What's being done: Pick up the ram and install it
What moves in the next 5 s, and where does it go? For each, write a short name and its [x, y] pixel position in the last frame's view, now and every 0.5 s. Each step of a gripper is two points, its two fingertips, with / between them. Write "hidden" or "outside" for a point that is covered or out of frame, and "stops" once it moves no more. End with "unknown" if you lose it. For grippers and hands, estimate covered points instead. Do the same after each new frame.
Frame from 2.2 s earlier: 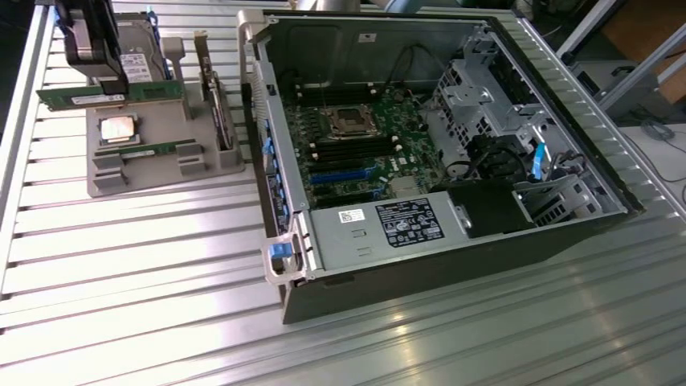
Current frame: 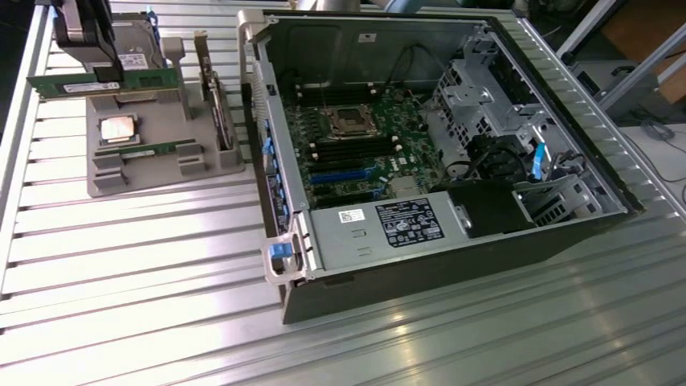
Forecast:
green RAM stick: [104, 83] [102, 78] [100, 74] [101, 72] [104, 72] [113, 72] [123, 71] [133, 71] [142, 71] [148, 70] [154, 70]
black gripper: [109, 81]/[109, 76] [108, 76]/[108, 71] [106, 73]/[106, 67] [107, 71]/[107, 65] [110, 70]/[110, 64] [120, 69]/[120, 64] [129, 69]/[129, 64] [138, 69]/[138, 63] [147, 69]/[147, 63] [153, 69]/[153, 63] [160, 69]/[160, 63]

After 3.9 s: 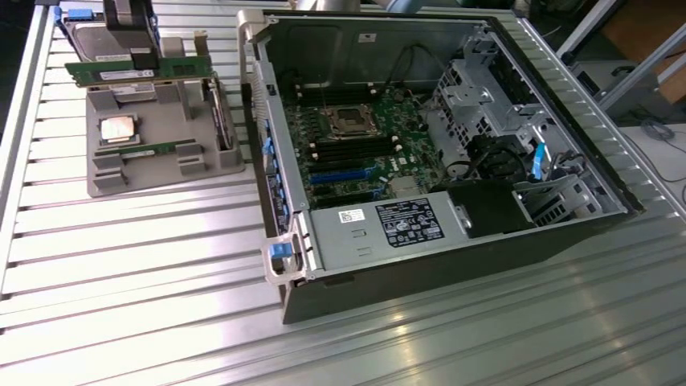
green RAM stick: [140, 71] [147, 71] [153, 70] [159, 70] [165, 70] [171, 70] [178, 70] [183, 70] [189, 69] [196, 69] [202, 69]
black gripper: [146, 69]/[146, 63] [152, 69]/[152, 63] [158, 69]/[158, 63] [165, 69]/[165, 63] [171, 69]/[171, 63] [178, 68]/[178, 63] [185, 68]/[185, 62] [191, 68]/[191, 62] [196, 68]/[196, 62] [203, 68]/[203, 62] [210, 68]/[210, 62]

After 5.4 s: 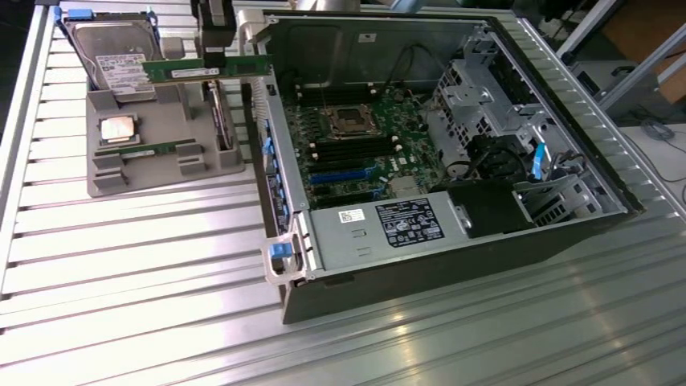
green RAM stick: [207, 69] [213, 69] [220, 69] [226, 69] [233, 68] [241, 68] [251, 68] [260, 68] [268, 68] [273, 68] [279, 67]
black gripper: [214, 68]/[214, 62] [221, 67]/[221, 62] [227, 67]/[227, 61] [233, 66]/[233, 61] [241, 66]/[241, 61] [249, 66]/[249, 61] [259, 66]/[259, 60] [267, 65]/[267, 60] [275, 65]/[275, 60] [281, 65]/[281, 60] [286, 65]/[286, 60]

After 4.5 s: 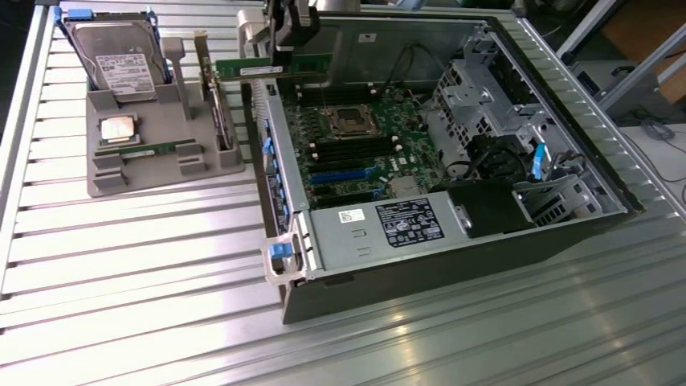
green RAM stick: [273, 68] [279, 67] [284, 66] [290, 66] [299, 66] [308, 66] [317, 65] [326, 65] [334, 65] [340, 65] [346, 65]
black gripper: [281, 65]/[281, 60] [286, 65]/[286, 60] [292, 65]/[292, 60] [298, 65]/[298, 60] [307, 65]/[307, 60] [316, 65]/[316, 59] [324, 64]/[324, 59] [333, 64]/[333, 59] [342, 64]/[342, 59] [348, 64]/[348, 59] [354, 64]/[354, 59]

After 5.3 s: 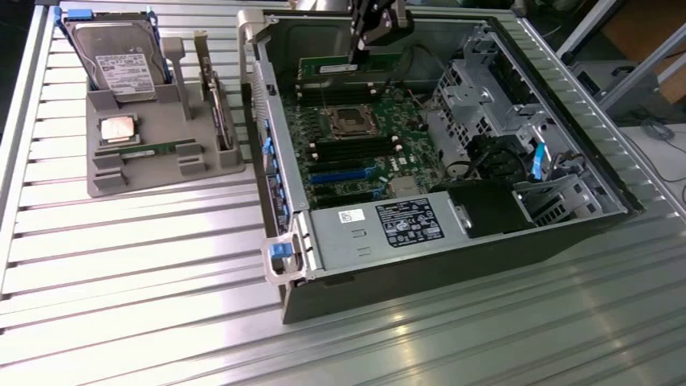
green RAM stick: [349, 65] [358, 65] [369, 65] [382, 65] [393, 64] [399, 64] [404, 64] [409, 64] [409, 65] [407, 68] [404, 74]
black gripper: [357, 64]/[357, 59] [367, 64]/[367, 58] [378, 63]/[378, 58] [391, 63]/[391, 58] [402, 63]/[402, 58] [407, 63]/[407, 58] [412, 63]/[411, 58] [417, 62]/[416, 58] [417, 64]/[416, 59] [415, 67]/[414, 62] [412, 73]/[411, 68]

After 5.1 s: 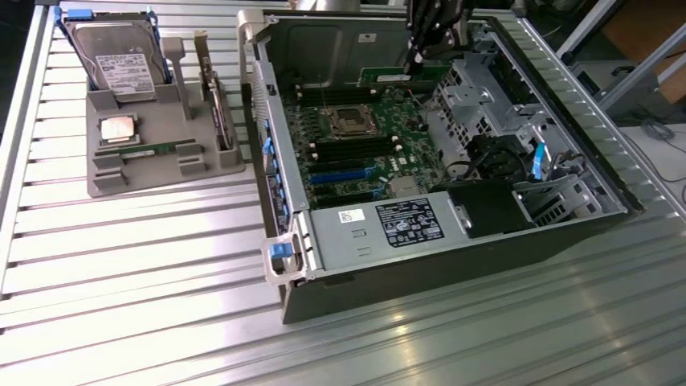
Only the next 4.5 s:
green RAM stick: [403, 75] [399, 80] [394, 86] [392, 90] [390, 94] [389, 96] [387, 100] [385, 103] [384, 106] [382, 110]
black gripper: [412, 74]/[411, 70] [407, 79]/[406, 75] [402, 84]/[400, 80] [400, 88]/[398, 84] [398, 92]/[396, 88] [396, 95]/[394, 91] [393, 98]/[392, 94] [391, 102]/[390, 97] [389, 105]/[388, 101] [387, 109]/[386, 104]

